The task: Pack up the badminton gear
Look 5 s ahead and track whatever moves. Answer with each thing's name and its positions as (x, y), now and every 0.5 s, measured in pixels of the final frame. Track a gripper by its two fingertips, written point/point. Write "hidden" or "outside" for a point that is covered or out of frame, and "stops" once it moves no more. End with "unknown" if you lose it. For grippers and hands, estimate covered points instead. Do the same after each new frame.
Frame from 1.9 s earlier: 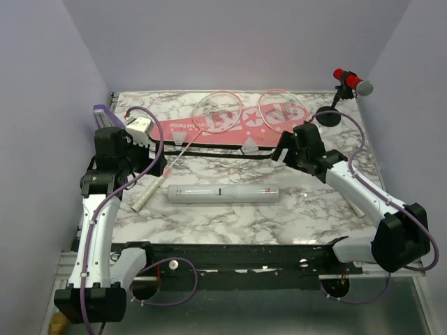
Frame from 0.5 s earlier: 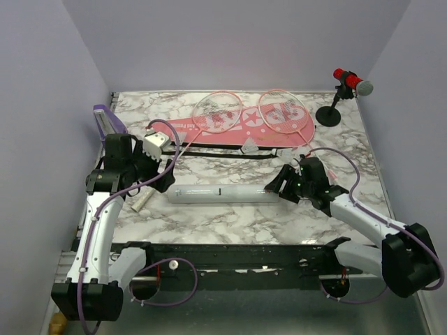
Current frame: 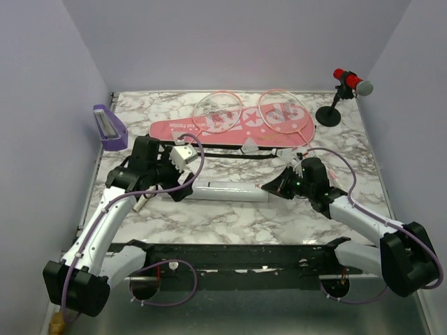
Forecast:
white shuttlecock tube: (213, 191) (216, 191) (216, 193) (214, 194) (212, 194) (210, 196) (207, 196) (182, 181) (173, 183) (170, 190) (170, 190)
robot's left gripper: (179, 173)/(193, 191) (197, 174)/(203, 198) (201, 180)/(204, 205) (211, 182)/(215, 205) (212, 185)/(214, 208) (212, 191)/(211, 210) (209, 190)/(209, 205) (181, 174)/(184, 190) (165, 179)/(168, 198) (167, 182)/(170, 201) (167, 184)/(171, 202)
robot's right gripper: (264, 188)/(264, 188) (265, 182)/(265, 182) (262, 179)/(262, 179) (258, 178)/(258, 178) (254, 179)/(254, 179) (252, 180)/(252, 180) (251, 173)/(251, 173) (245, 131)/(259, 131) (190, 112)/(206, 114) (183, 123)/(196, 128) (173, 126)/(185, 125)

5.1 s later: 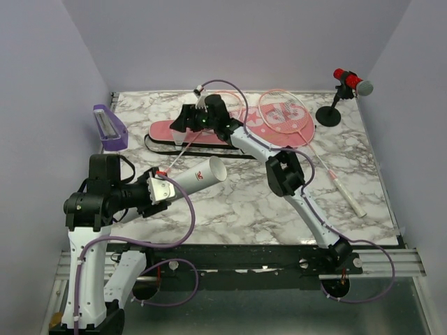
white shuttlecock tube: (170, 190) (170, 189) (171, 190) (173, 192) (175, 194) (176, 191) (178, 189) stops
white shuttlecock: (179, 138) (179, 140) (186, 144) (200, 143) (226, 143) (243, 149) (237, 159) (221, 169) (217, 171) (217, 171) hidden
robot's left gripper: (167, 184)/(171, 203) (167, 184)/(172, 202) (167, 183)/(172, 202) (168, 185)/(173, 203) (172, 186)/(176, 206) (174, 182)/(177, 201) (175, 181)/(179, 200) (177, 181)/(180, 200) (178, 184)/(181, 203) stops
robot's right gripper: (170, 129)/(182, 127) (169, 138)/(177, 134) (178, 147)/(180, 146) (188, 145)/(188, 145) (236, 138)/(236, 138) (250, 155)/(250, 155) (241, 160)/(241, 160) (217, 174)/(220, 171) (238, 160)/(248, 151) (223, 169)/(237, 161) (214, 174)/(222, 169)

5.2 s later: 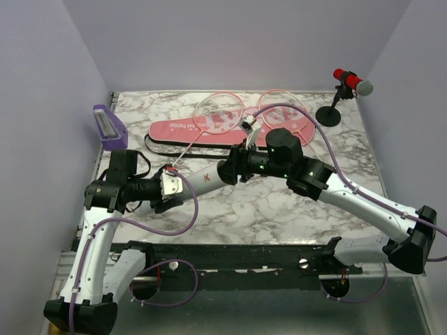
white shuttlecock tube: (182, 190) (182, 194) (181, 196) (182, 198) (183, 200) stops
white shuttlecock: hidden (248, 147) (248, 147) (249, 148) (250, 148) (252, 145) (256, 147) (246, 158) (235, 169) (231, 175) (230, 179)
robot's left gripper: (181, 183)/(184, 203) (182, 187)/(184, 207) (181, 187)/(184, 207) (182, 192)/(184, 211) stops
robot's right gripper: (211, 175)/(219, 169) (238, 151)/(253, 141) (254, 146)/(268, 147) (245, 143)/(257, 144) (247, 146)/(248, 147) (249, 140)/(249, 140) (259, 151)/(259, 151) (246, 171)/(246, 171) (233, 174)/(233, 174) (221, 179)/(225, 175) (240, 171)/(249, 164)

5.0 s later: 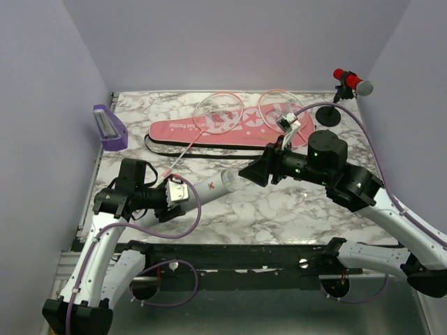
white shuttlecock: hidden hidden hidden hidden (282, 154) (282, 154) (282, 154) (283, 153) (282, 147) (267, 144) (256, 158)
robot's right gripper: (239, 171)/(248, 165) (237, 178)/(248, 172) (227, 182)/(236, 177) (220, 184)/(230, 178) (255, 139)/(273, 135) (286, 149)/(301, 156) (281, 148)/(293, 155) (281, 150)/(286, 152) (283, 144)/(283, 144) (265, 140)/(265, 140) (263, 159)/(263, 159)

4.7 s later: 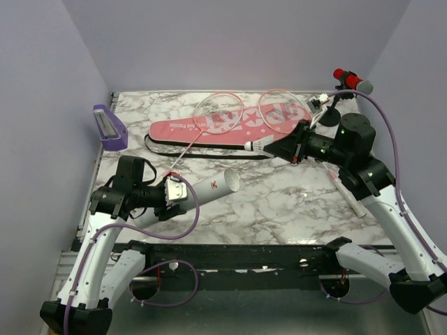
white shuttlecock: (259, 146) (254, 165) (240, 177) (234, 175) (233, 177) (233, 176) hidden hidden hidden hidden hidden
robot's right gripper: (265, 147)/(265, 147) (260, 167)/(260, 167) (243, 178)/(243, 178) (230, 181)/(235, 173) (242, 167)/(251, 156) (237, 175)/(248, 168) (226, 178)/(236, 172) (235, 161)/(248, 157) (278, 130)/(296, 133) (293, 139)/(310, 144) (299, 139)/(315, 145)

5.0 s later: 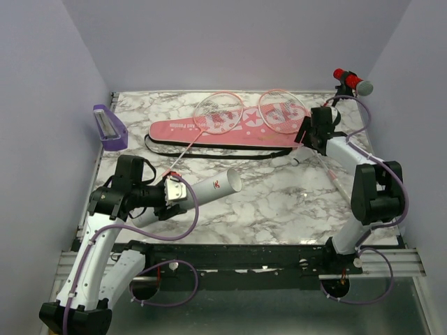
white shuttlecock: (300, 156) (299, 157) (298, 160) (299, 162) (277, 151) (260, 157) (248, 168) (243, 171) (237, 176) (235, 179) (235, 179)
robot's right gripper: (299, 139)/(315, 145) (296, 143)/(308, 148) (295, 149)/(302, 153) (295, 161)/(295, 161) (273, 143)/(273, 143) (261, 155)/(261, 155) (248, 168)/(248, 168) (241, 171)/(241, 171) (227, 182)/(231, 181) (237, 173)/(245, 169) (242, 176)/(254, 172)

